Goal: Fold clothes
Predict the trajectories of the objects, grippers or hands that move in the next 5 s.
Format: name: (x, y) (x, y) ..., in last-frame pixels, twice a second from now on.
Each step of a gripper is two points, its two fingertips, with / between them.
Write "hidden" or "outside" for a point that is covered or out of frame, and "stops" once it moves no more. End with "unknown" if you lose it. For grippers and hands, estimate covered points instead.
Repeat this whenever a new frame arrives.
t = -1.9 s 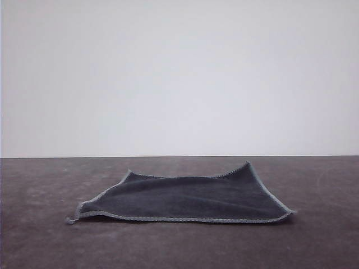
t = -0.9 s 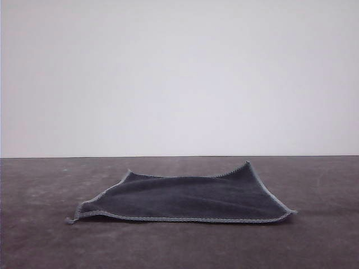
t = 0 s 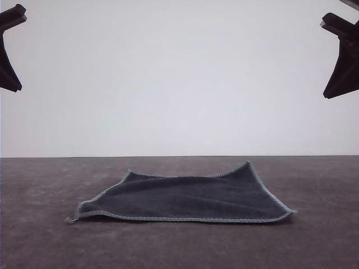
purple and grey cloth: (188, 198) (188, 198) (188, 198) (188, 198) (188, 198) (188, 198) (188, 196) (188, 194) (187, 184) (185, 181) (186, 184)
robot's left gripper: (20, 83)/(20, 83) (10, 88)/(37, 76) (64, 115)/(85, 101) (114, 165)/(133, 153) (133, 177)/(152, 165) (143, 174)/(144, 173) (141, 176)/(141, 176) (133, 153)/(133, 153) (128, 146)/(128, 146) (113, 152)/(113, 152) (107, 155)/(110, 151)
robot's right gripper: (323, 95)/(323, 95) (305, 87)/(336, 103) (273, 103)/(298, 123) (242, 140)/(263, 159) (228, 161)/(250, 179) (237, 167)/(238, 167) (233, 161)/(233, 161) (242, 150)/(242, 150) (251, 147)/(251, 147) (258, 151)/(258, 151) (256, 147)/(261, 157)

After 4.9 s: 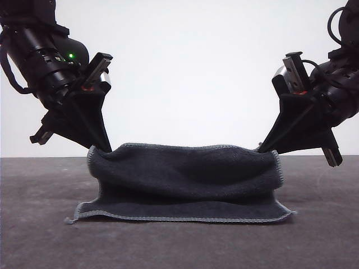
purple and grey cloth: (186, 183) (185, 192) (185, 201) (185, 206) (185, 206) (186, 206) (186, 206) (168, 199) (149, 192) (135, 192) (128, 194)
robot's left gripper: (109, 154)/(109, 154) (105, 157)/(118, 141) (105, 146)/(117, 126) (90, 106)/(106, 86) (25, 89)/(49, 76) (8, 121)/(33, 110) (10, 120)/(35, 109) (12, 120)/(37, 108) stops
robot's right gripper: (257, 152)/(258, 152) (252, 138)/(267, 167) (254, 129)/(268, 161) (271, 102)/(287, 131) (325, 66)/(350, 87) (280, 154)/(306, 182) (253, 194)/(260, 203) (226, 177)/(226, 177) (151, 146)/(151, 146) (111, 159)/(111, 159) (86, 141)/(101, 166)

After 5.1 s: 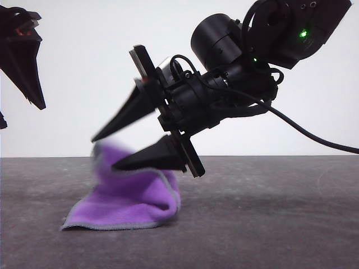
robot's left gripper: (14, 119)/(38, 106) (14, 119)/(38, 106) (8, 119)/(32, 107) outside/(16, 108) outside/(6, 112) (5, 113)/(5, 113) (2, 85)/(2, 85) outside outside outside outside
robot's right gripper: (82, 136)/(101, 168) (79, 122)/(96, 157) (167, 74)/(183, 100) (340, 63)/outside outside outside stops

